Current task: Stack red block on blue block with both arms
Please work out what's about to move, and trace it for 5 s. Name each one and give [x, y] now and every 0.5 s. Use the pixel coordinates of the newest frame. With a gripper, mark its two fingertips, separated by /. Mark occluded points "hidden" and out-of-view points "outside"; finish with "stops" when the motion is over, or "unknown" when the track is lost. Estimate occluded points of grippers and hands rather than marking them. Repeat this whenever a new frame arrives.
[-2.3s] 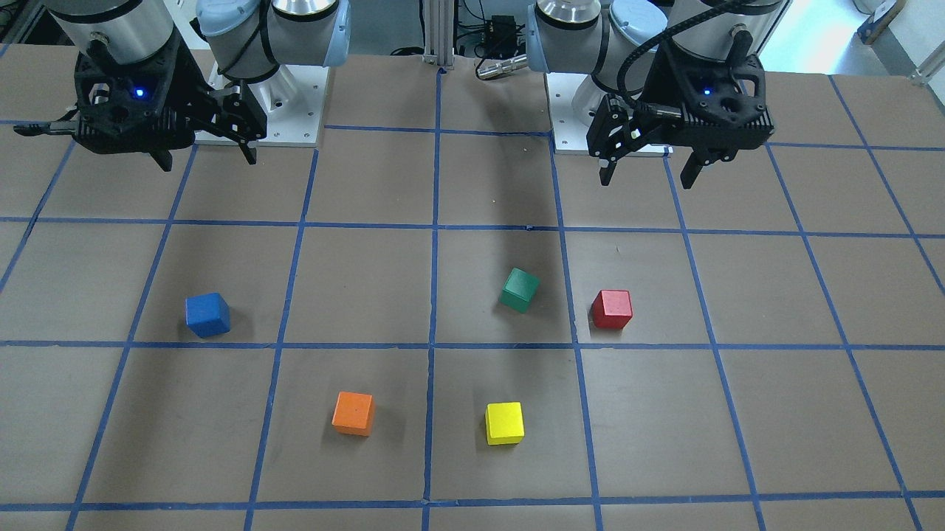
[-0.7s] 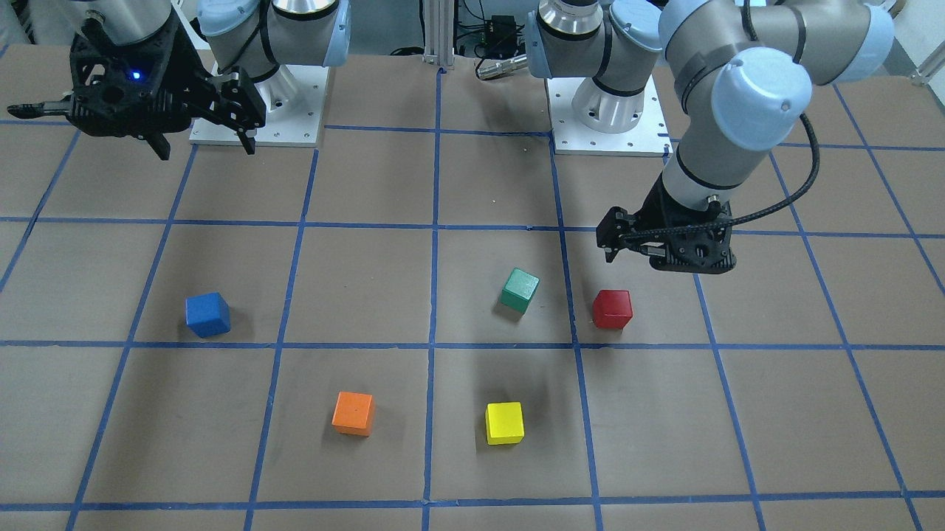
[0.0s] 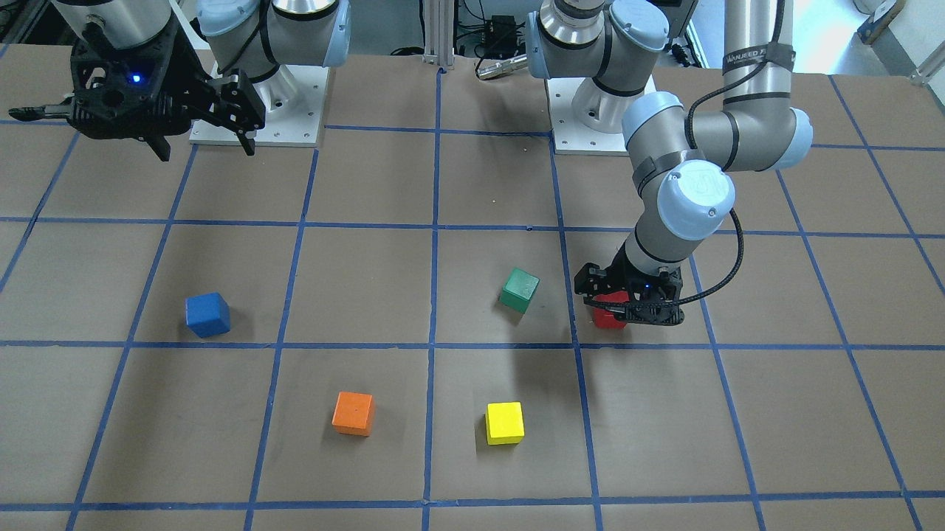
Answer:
red block: [611, 308] [611, 308] [614, 309] [600, 309] [512, 306] [453, 313] [431, 319] stops
robot's left gripper: [637, 301]/[586, 298] [636, 312]/[586, 309] [627, 314]/[594, 313] [621, 312]/[591, 313] [524, 305]/[491, 307] [451, 314]/[420, 315] [453, 323]/[411, 324] [534, 327]/[473, 327] [642, 249]/[564, 239] [659, 213]/[582, 202] [654, 211]/[577, 201]
robot's right gripper: [249, 151]/[172, 156] [249, 151]/[172, 156] [249, 152]/[171, 157] [248, 152]/[171, 157] [248, 152]/[170, 156] [250, 152]/[172, 157] [252, 154]/[175, 159] [253, 159]/[177, 164] [270, 211]/[196, 217] [353, 284]/[284, 289] [427, 310]/[366, 316]

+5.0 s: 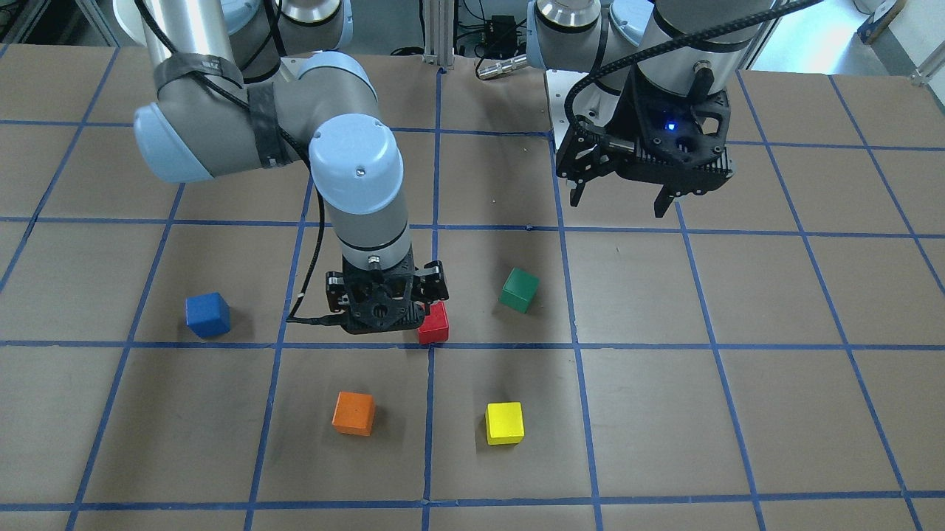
red block: [431, 322] [431, 322] [431, 322] [431, 322] [429, 321] [380, 318] [316, 315] [243, 311] [176, 307] [187, 305] [192, 302]
robot's left gripper: [654, 211]/[578, 201] [652, 215]/[576, 204] [652, 228]/[575, 218] stops
robot's right gripper: [421, 309]/[360, 315] [447, 317]/[390, 324] [460, 317]/[406, 326] [455, 312]/[403, 320] [448, 319]/[414, 324] [425, 321]/[391, 324] [301, 303]/[262, 302] [215, 291]/[177, 297] [196, 299]/[160, 308] [209, 298]/[174, 306] [213, 294]/[179, 303]

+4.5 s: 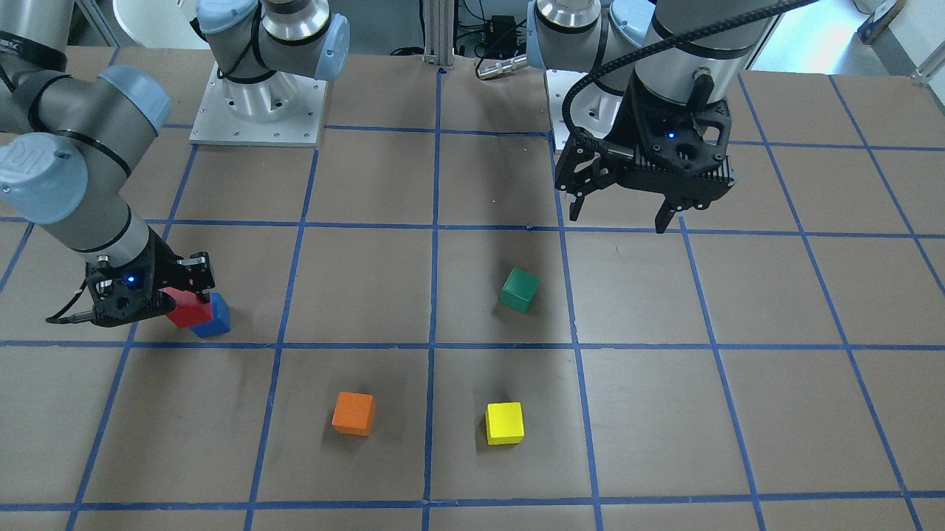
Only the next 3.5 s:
robot's right gripper: [209, 297]/[174, 306] [213, 294]/[180, 303] [219, 291]/[166, 304] [198, 279]/[134, 294] [174, 204]/[101, 214] [248, 172]/[174, 174] [276, 168]/[202, 168] [276, 172]/[202, 172]

